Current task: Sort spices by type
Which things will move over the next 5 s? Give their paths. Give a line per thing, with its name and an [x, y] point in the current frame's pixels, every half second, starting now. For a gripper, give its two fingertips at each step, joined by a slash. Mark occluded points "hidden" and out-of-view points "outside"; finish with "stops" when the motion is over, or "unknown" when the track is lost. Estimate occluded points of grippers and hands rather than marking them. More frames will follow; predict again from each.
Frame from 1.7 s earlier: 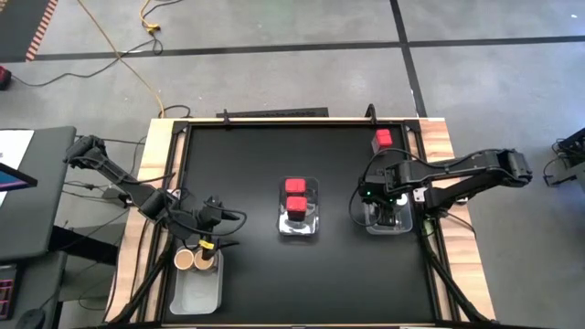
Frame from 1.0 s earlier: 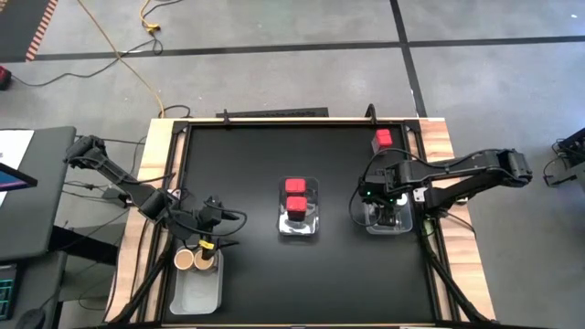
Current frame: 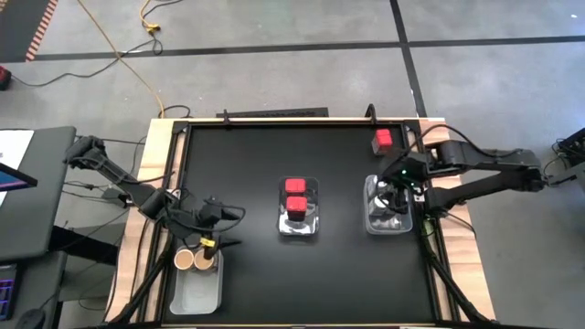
red-lidded spice jar: [382, 142] hidden hidden [382, 142] [382, 142] [382, 142] [382, 142] [380, 140] [370, 132] [356, 132] [348, 143]
robot's left gripper: [241, 221]/[240, 243] [250, 186]/[255, 206] [246, 159]/[255, 178] [242, 149]/[253, 168] [240, 146]/[251, 164] [240, 146]/[251, 164] [240, 146]/[251, 164] [240, 147]/[252, 163] [242, 139]/[255, 155] [239, 129]/[253, 146] [271, 136]/[283, 156]
robot's right gripper: [377, 199]/[378, 183] [372, 171]/[383, 159] [364, 136]/[378, 131] [375, 134]/[390, 131] [375, 133]/[394, 130] [374, 135]/[395, 132] [374, 138]/[394, 135] [377, 141]/[388, 139] [369, 132]/[380, 131] [353, 132]/[363, 131] [347, 144]/[356, 142]

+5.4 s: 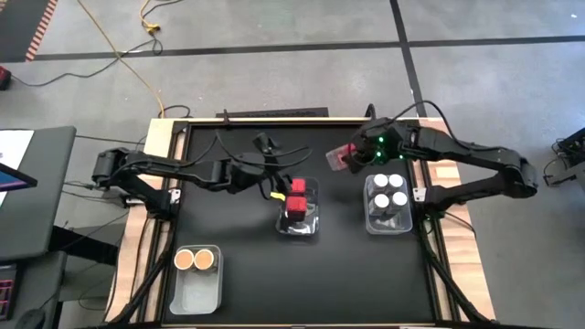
red-lidded spice jar: [341, 157] [329, 170] [330, 163] [320, 180] [311, 197] [301, 214] hidden hidden hidden hidden hidden
robot's left gripper: [291, 142]/[301, 164] [304, 152]/[311, 175] [303, 151]/[309, 175] [296, 150]/[303, 174] [269, 177]/[273, 200] [245, 199]/[244, 221] [234, 197]/[231, 220] stops
robot's right gripper: [342, 158]/[350, 154] [332, 175]/[336, 164] [332, 168]/[338, 159] [329, 179]/[334, 169] [321, 208]/[325, 196] [303, 220]/[305, 206] [301, 224]/[303, 210] [298, 227]/[299, 213] stops

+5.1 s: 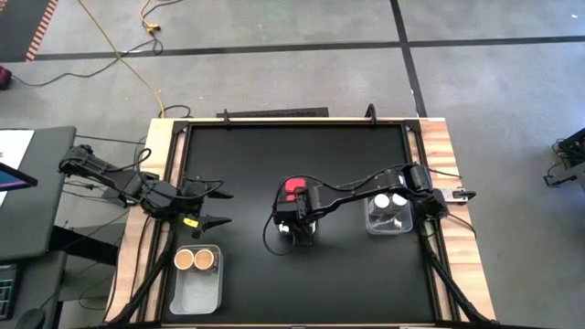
robot's left gripper: [233, 198]/[231, 221] [233, 199]/[231, 221] [233, 199]/[231, 221] [233, 199]/[231, 221] [233, 197]/[231, 219] [230, 200]/[225, 223] [221, 201]/[215, 224] [222, 201]/[215, 224] [227, 195]/[222, 218] [230, 195]/[224, 218] [232, 198]/[226, 219]
robot's right gripper: [298, 229]/[298, 215] [298, 229]/[298, 215] [297, 231]/[298, 213] [295, 218]/[297, 200] [312, 222]/[313, 203] [304, 234]/[304, 214] [299, 240]/[300, 221] [311, 234]/[312, 216] [313, 233]/[313, 215] [317, 239]/[318, 221] [333, 234]/[330, 216]

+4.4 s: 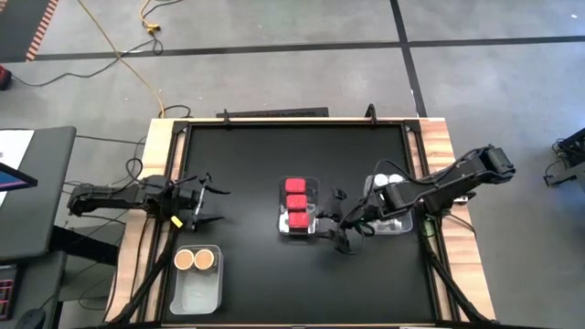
robot's right gripper: [315, 237]/[316, 219] [329, 239]/[326, 221] [351, 217]/[349, 201] [369, 208]/[365, 192] stops

